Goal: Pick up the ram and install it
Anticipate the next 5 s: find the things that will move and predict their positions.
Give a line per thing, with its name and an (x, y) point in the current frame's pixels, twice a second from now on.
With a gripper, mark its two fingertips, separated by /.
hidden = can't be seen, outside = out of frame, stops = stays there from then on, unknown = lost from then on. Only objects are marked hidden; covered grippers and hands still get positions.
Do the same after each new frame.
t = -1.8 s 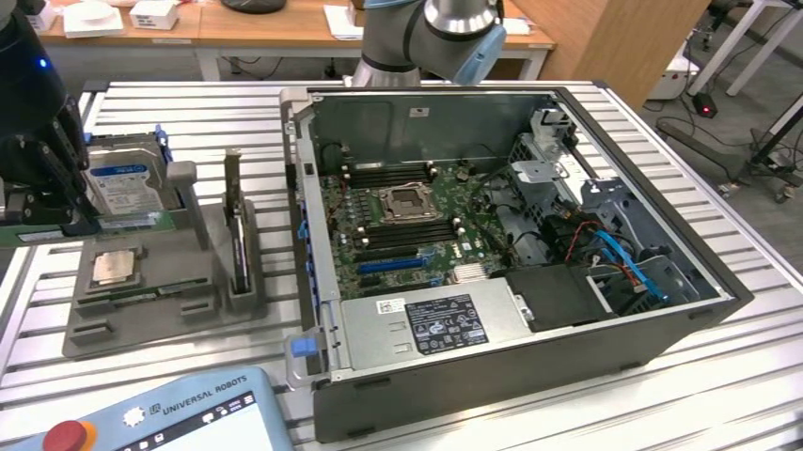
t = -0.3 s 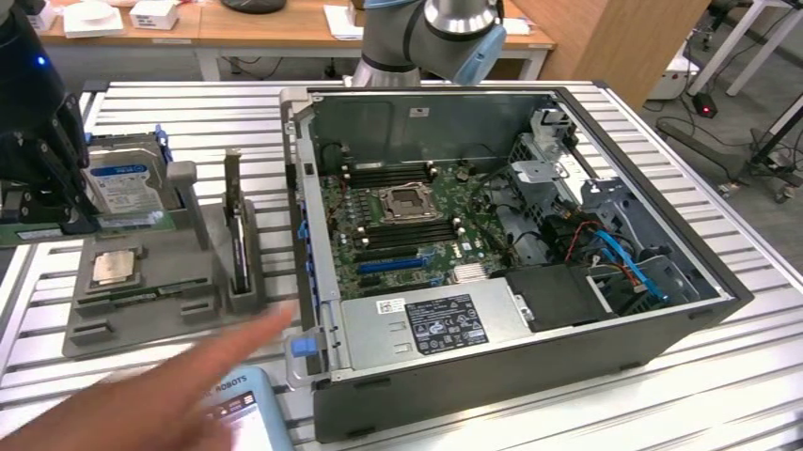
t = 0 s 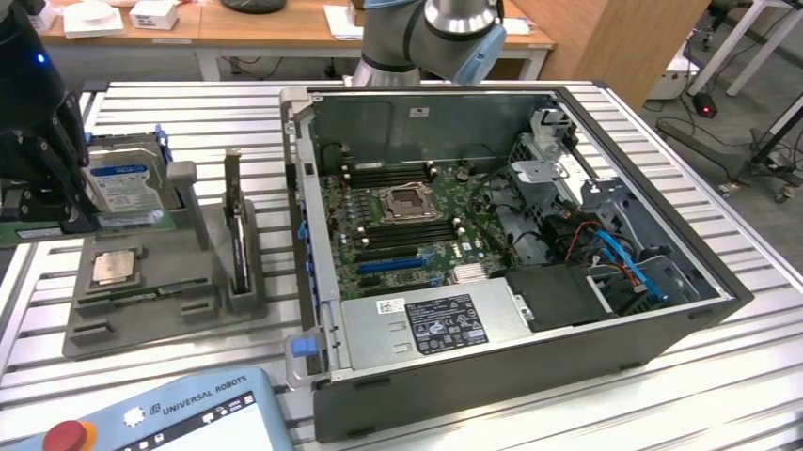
green RAM stick: (80, 227) (81, 226) (83, 225) (84, 224) (84, 224) (87, 223) (92, 222) (98, 219) (104, 217) (110, 216) (115, 214)
gripper: (84, 224)/(83, 227) (85, 222)/(84, 225) (87, 221)/(85, 224) (88, 220)/(87, 223) (88, 220)/(87, 223) (90, 219)/(88, 222) (94, 218)/(93, 221) (100, 216)/(99, 219) (106, 214)/(105, 217) (112, 212)/(111, 215) (119, 211)/(118, 214)

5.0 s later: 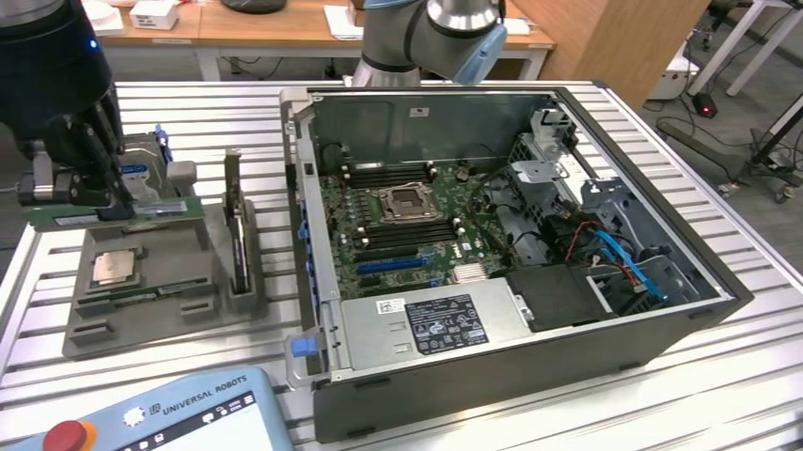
green RAM stick: (115, 214) (121, 213) (122, 208) (124, 202) (132, 198) (143, 196) (156, 194) (169, 192) (172, 191) (176, 190) (182, 189)
gripper: (119, 211)/(118, 214) (125, 210)/(124, 213) (127, 207)/(126, 210) (126, 198)/(125, 201) (135, 194)/(134, 197) (148, 192)/(147, 195) (162, 190)/(162, 193) (175, 189)/(175, 192) (177, 189)/(176, 192) (179, 187)/(179, 190) (184, 186)/(184, 189)

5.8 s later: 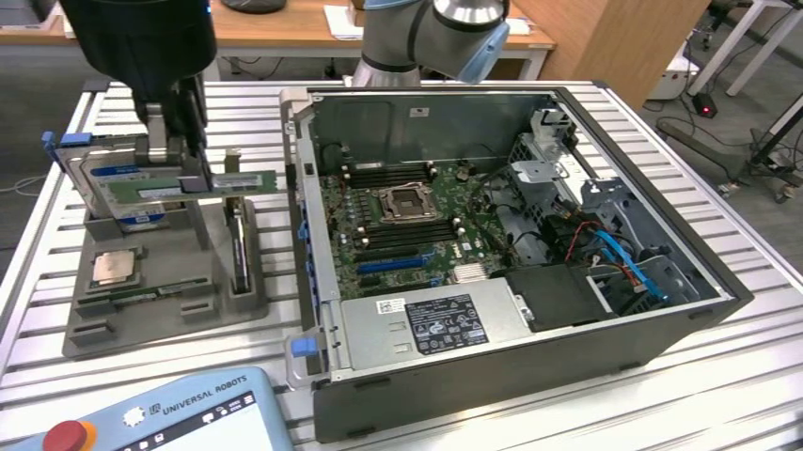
green RAM stick: (193, 187) (203, 186) (212, 185) (222, 184) (231, 183) (239, 182) (247, 181) (257, 179) (268, 177) (279, 174) (287, 173)
gripper: (198, 184)/(198, 187) (209, 183)/(209, 186) (219, 182)/(218, 185) (228, 181)/(228, 184) (238, 180)/(238, 183) (250, 179)/(250, 182) (255, 179)/(255, 181) (259, 176)/(259, 178) (267, 173)/(267, 176) (282, 172)/(282, 174) (298, 170)/(298, 173)

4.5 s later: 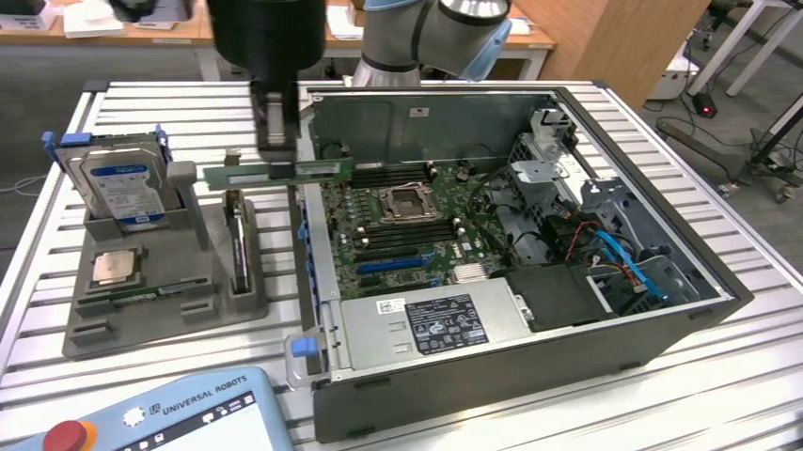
green RAM stick: (279, 174) (287, 173) (295, 172) (304, 172) (311, 172) (320, 171) (326, 170) (327, 170) (329, 170) stops
gripper: (282, 172)/(282, 174) (298, 170)/(298, 173) (307, 169)/(307, 172) (308, 169)/(308, 172) (313, 169)/(313, 172) (324, 168)/(324, 171) (329, 168)/(329, 170) (330, 168)/(330, 170) (330, 168)/(330, 170) (332, 168)/(332, 170) (337, 167)/(338, 170)

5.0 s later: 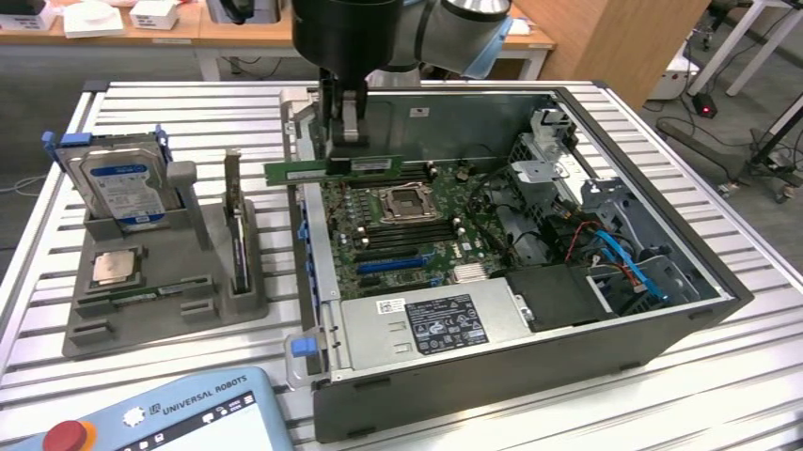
green RAM stick: (334, 169) (341, 169) (349, 169) (356, 169) (363, 168) (371, 168) (380, 167) (390, 166) (401, 166) (411, 165) (421, 164)
gripper: (337, 167)/(338, 170) (344, 167)/(344, 169) (351, 167)/(352, 169) (359, 166)/(359, 168) (366, 166)/(366, 168) (374, 165)/(374, 168) (382, 165)/(383, 167) (392, 164)/(393, 166) (403, 163)/(403, 166) (414, 162)/(415, 165) (425, 162)/(426, 164)

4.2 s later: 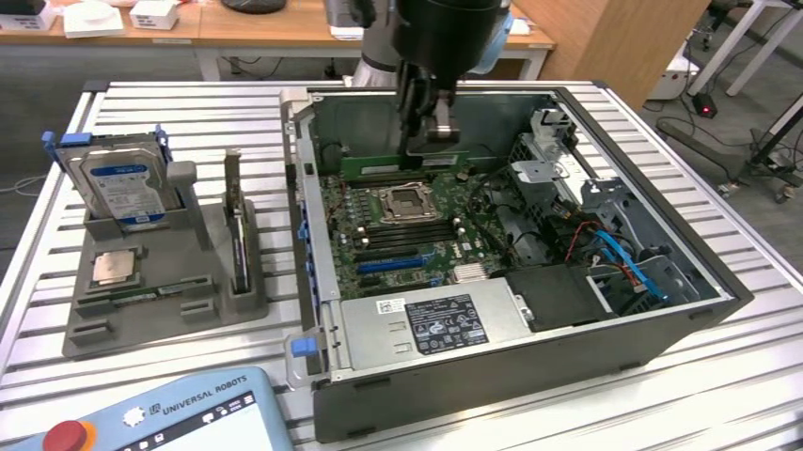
green RAM stick: (405, 165) (415, 165) (425, 164) (435, 163) (440, 162) (440, 160) (440, 158) (440, 155) (439, 152) (438, 149) (437, 145)
gripper: (407, 163)/(408, 165) (418, 162)/(419, 165) (429, 161)/(429, 164) (438, 161)/(439, 163) (444, 160)/(445, 163) (444, 159)/(445, 161) (443, 156)/(444, 158) (442, 152)/(443, 154) (440, 147)/(441, 149) stops

